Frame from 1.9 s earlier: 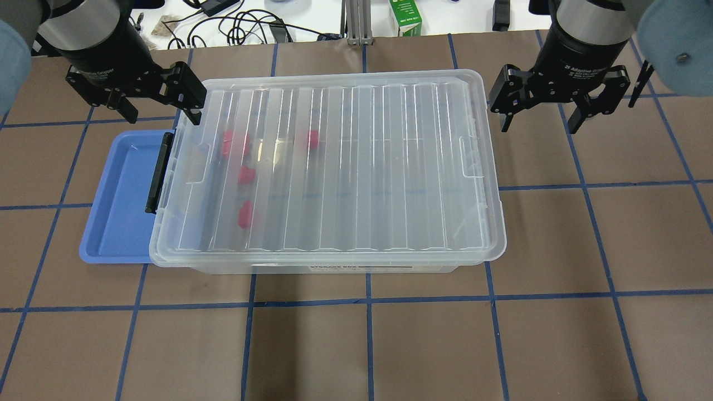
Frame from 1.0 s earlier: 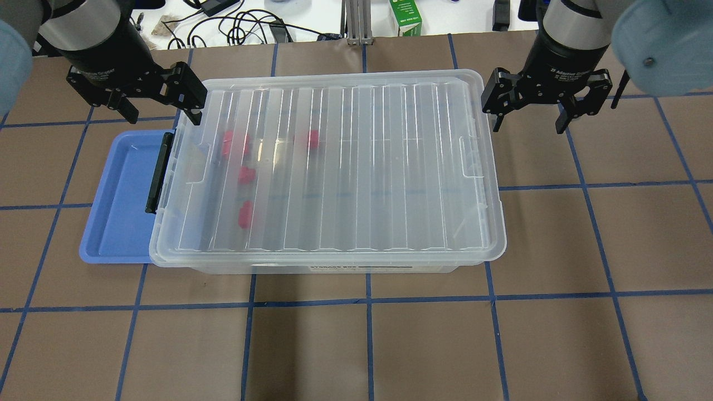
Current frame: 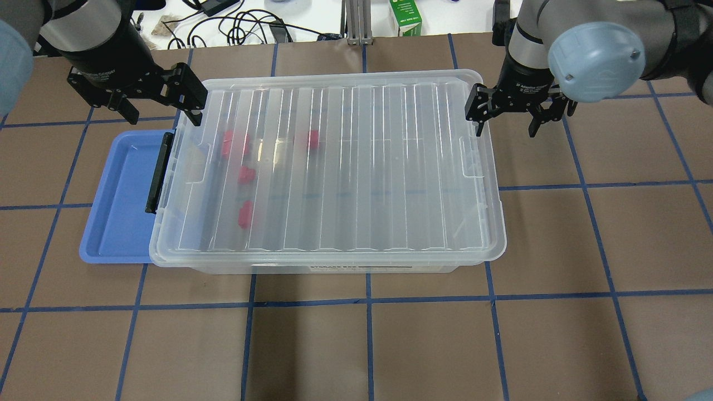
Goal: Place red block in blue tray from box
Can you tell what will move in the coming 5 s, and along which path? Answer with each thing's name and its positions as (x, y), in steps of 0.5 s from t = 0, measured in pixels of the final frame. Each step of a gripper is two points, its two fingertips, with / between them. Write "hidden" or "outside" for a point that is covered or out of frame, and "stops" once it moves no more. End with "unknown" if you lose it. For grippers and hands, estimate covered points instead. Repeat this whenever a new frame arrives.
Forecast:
clear plastic lid: (332, 167) (332, 167) (350, 165) (376, 163) (409, 161) (422, 160) (432, 160) (439, 160) stops
robot's left gripper: (139, 120)/(197, 121) (139, 119)/(197, 120) (139, 119)/(197, 120) (139, 119)/(197, 120) (139, 119)/(197, 120) (139, 120)/(198, 121) (140, 120)/(198, 121) (144, 123)/(201, 124) (178, 154)/(229, 154) (210, 188)/(253, 186) (218, 200)/(260, 198)
robot's right gripper: (480, 133)/(529, 134) (477, 146)/(525, 148) (496, 143)/(543, 146) (517, 140)/(564, 142) (547, 138)/(595, 139) (565, 137)/(612, 138) (576, 138)/(624, 139) (581, 131)/(631, 132) (607, 120)/(668, 121) (573, 128)/(638, 130) (556, 137)/(620, 138)

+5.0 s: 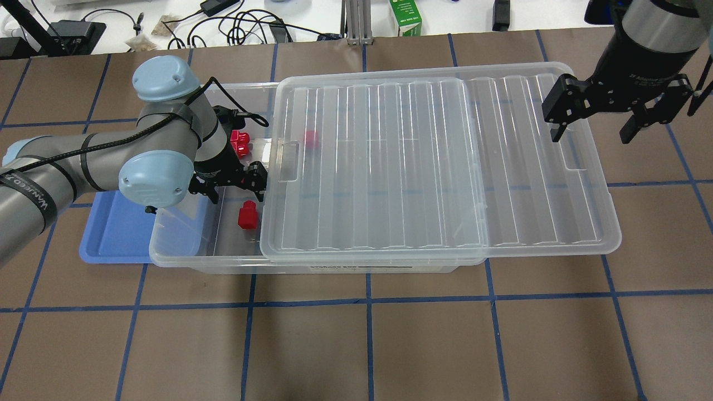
red block: (247, 215) (247, 215) (247, 215) (247, 215) (247, 215) (244, 211) (241, 207) (223, 190) (194, 165) (166, 140) (134, 148)
robot's left gripper: (219, 200)/(260, 198) (221, 204)/(261, 202) (218, 207)/(258, 205) (220, 216)/(259, 214) (224, 223)/(262, 220) (228, 223)/(260, 221) (237, 219)/(252, 218) (227, 195)/(242, 194) (210, 162)/(226, 161) (170, 141)/(187, 141) (101, 149)/(116, 150)

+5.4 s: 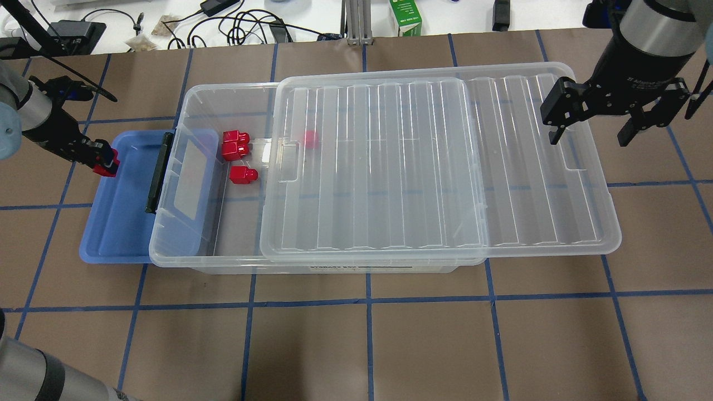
clear plastic lid: (439, 160) (439, 160) (439, 160) (439, 160) (439, 160) (439, 160) (439, 160) (439, 160) (430, 161) (421, 161) (408, 162)
red block: (106, 163) (120, 177) (133, 188) (143, 190) stops
robot's left gripper: (102, 169)/(115, 170) (122, 187)/(134, 187) (124, 193)/(141, 193) (102, 176)/(135, 177) (95, 137)/(137, 138) (137, 119)/(191, 123) (172, 123)/(229, 129) (130, 122)/(189, 121) (131, 127)/(190, 124) stops
robot's right gripper: (554, 140)/(617, 142) (553, 140)/(617, 142) (553, 143)/(616, 145) (553, 150)/(615, 151) (569, 147)/(632, 146) (609, 150)/(671, 150) (617, 158)/(672, 158) (608, 170)/(661, 169) (600, 170)/(651, 170) (590, 170)/(640, 170) (569, 168)/(617, 168)

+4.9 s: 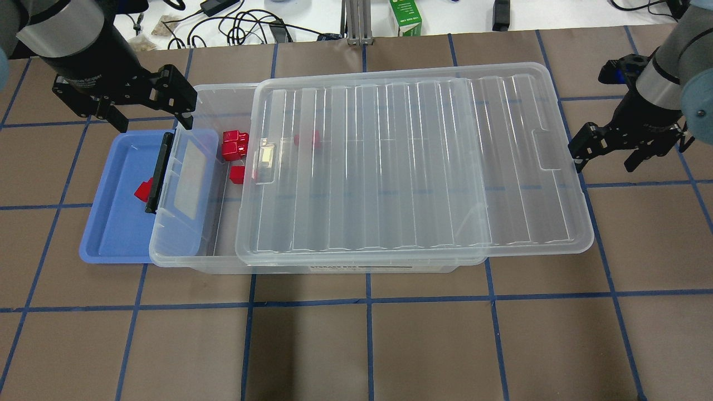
clear plastic lid: (414, 162) (387, 163) (360, 165) (351, 166) (341, 167) (334, 167) stops
robot's right gripper: (576, 168)/(624, 168) (545, 167)/(593, 168) (521, 169)/(569, 170) (508, 170)/(555, 172) (503, 171)/(551, 173) (498, 173)/(545, 174) (497, 173)/(544, 174) (497, 172)/(544, 172) (509, 144)/(559, 144) (528, 132)/(589, 134) (506, 140)/(568, 143)

